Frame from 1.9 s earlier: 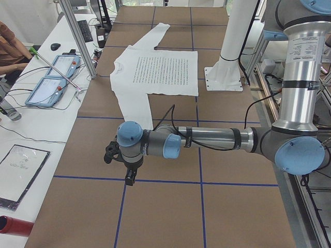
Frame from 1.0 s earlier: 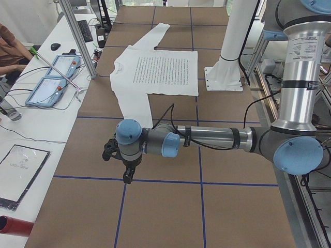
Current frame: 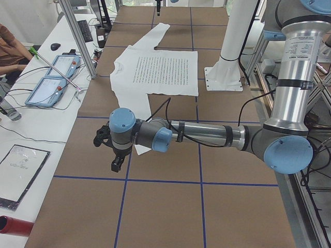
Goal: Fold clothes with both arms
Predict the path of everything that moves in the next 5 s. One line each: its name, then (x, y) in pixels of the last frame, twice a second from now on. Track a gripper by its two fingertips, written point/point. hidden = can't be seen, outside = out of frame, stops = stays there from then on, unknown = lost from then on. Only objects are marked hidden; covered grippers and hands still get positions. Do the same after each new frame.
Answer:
robot's left gripper: (119, 168)/(127, 152) (118, 166)/(127, 150) (117, 164)/(127, 148) (117, 163)/(126, 147) (116, 162)/(126, 146) (116, 162)/(126, 146) (116, 162)/(126, 146) (116, 162)/(126, 145) (116, 161)/(125, 145) (116, 162)/(126, 145) (117, 164)/(127, 148)
robot's right gripper: (159, 16)/(160, 12) (161, 20)/(162, 15) (161, 22)/(161, 18) (163, 25)/(163, 21) (163, 26)/(163, 22) (163, 27)/(163, 24) (162, 25)/(162, 25) (160, 24)/(160, 24) (154, 21)/(154, 21) (145, 27)/(145, 27) (134, 31)/(134, 31)

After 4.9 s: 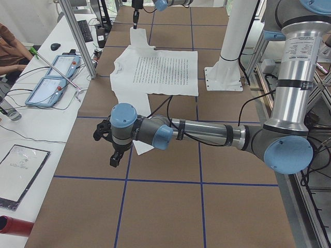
robot's left gripper: (117, 163)/(126, 147) (118, 165)/(127, 148) (118, 165)/(127, 148) (117, 164)/(126, 148) (117, 166)/(126, 149) (120, 163)/(127, 146) (133, 155)/(135, 139) (142, 149)/(142, 135) (143, 155)/(144, 142) (145, 157)/(146, 144) (147, 157)/(148, 144)
robot's right gripper: (135, 30)/(135, 30) (137, 40)/(137, 40) (136, 60)/(136, 60) (137, 78)/(137, 78) (139, 84)/(138, 80) (137, 71)/(137, 65) (136, 58)/(137, 52) (135, 49)/(136, 43) (136, 47)/(137, 42) (136, 46)/(138, 41) (137, 45)/(139, 40)

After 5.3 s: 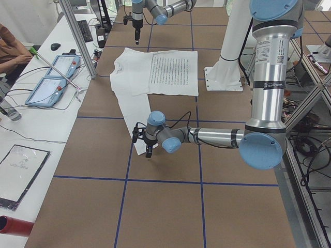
white long-sleeved printed shirt: (150, 79) (150, 79) (150, 79) (150, 79) (150, 78) (150, 77) (152, 73) stops
robot's left gripper: (147, 156)/(148, 144) (148, 155)/(149, 145) (148, 152)/(148, 146) (149, 145)/(149, 144) (151, 130)/(151, 130) (144, 98)/(144, 97) (144, 53)/(144, 53) (155, 31)/(155, 31) (156, 38)/(156, 38) (154, 41)/(154, 40) (157, 43)/(157, 43)
robot's right gripper: (138, 45)/(139, 40) (138, 45)/(139, 39) (138, 45)/(139, 39) (138, 44)/(139, 39) (139, 41)/(140, 36) (146, 37)/(148, 32) (156, 33)/(156, 28) (161, 32)/(161, 27) stops

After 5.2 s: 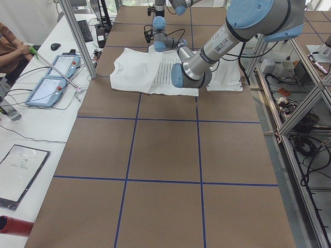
robot's left gripper: (159, 44)/(159, 43) (163, 47)/(163, 47) (165, 49)/(165, 47) (169, 53)/(166, 44) (172, 60)/(170, 50) (178, 69)/(176, 58) (180, 74)/(179, 63) stops
robot's right gripper: (161, 33)/(161, 27) (161, 33)/(161, 28) (161, 33)/(161, 28) (160, 34)/(161, 28) (164, 38)/(165, 33) (179, 49)/(180, 44) (191, 53)/(191, 48) (194, 54)/(194, 48) stops

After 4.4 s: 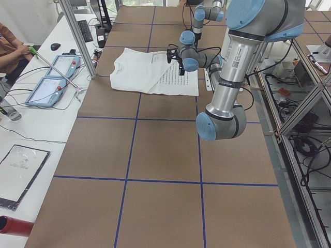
robot's left gripper: (180, 75)/(180, 64) (180, 75)/(180, 64) (180, 75)/(180, 64) (180, 76)/(180, 65) (185, 82)/(184, 71) (197, 90)/(194, 80) (197, 96)/(195, 88) (196, 97)/(194, 91) (196, 97)/(195, 92) (196, 96)/(195, 94) (196, 91)/(196, 91)

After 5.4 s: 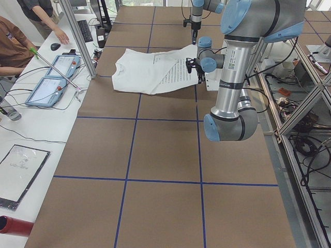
white long-sleeved printed shirt: (155, 71) (161, 72) (167, 72) (163, 74) (159, 75) (156, 75) (154, 76) (152, 76) (150, 76) stops
robot's left gripper: (199, 84)/(199, 83) (209, 77)/(209, 77) (215, 76)/(215, 76) (205, 75)/(205, 74) (187, 73)/(187, 73) (170, 76)/(170, 76) (159, 77)/(159, 77) (144, 82)/(144, 82) (136, 86)/(136, 85) (132, 89)/(132, 89) (131, 91)/(131, 90)
robot's right gripper: (194, 45)/(194, 45) (204, 41)/(204, 41) (204, 39)/(204, 39) (196, 41)/(196, 41) (181, 41)/(181, 41) (167, 41)/(167, 41) (154, 42)/(154, 42) (147, 42)/(147, 42) (145, 42)/(145, 42) (143, 41)/(143, 41) (142, 42)/(142, 42)

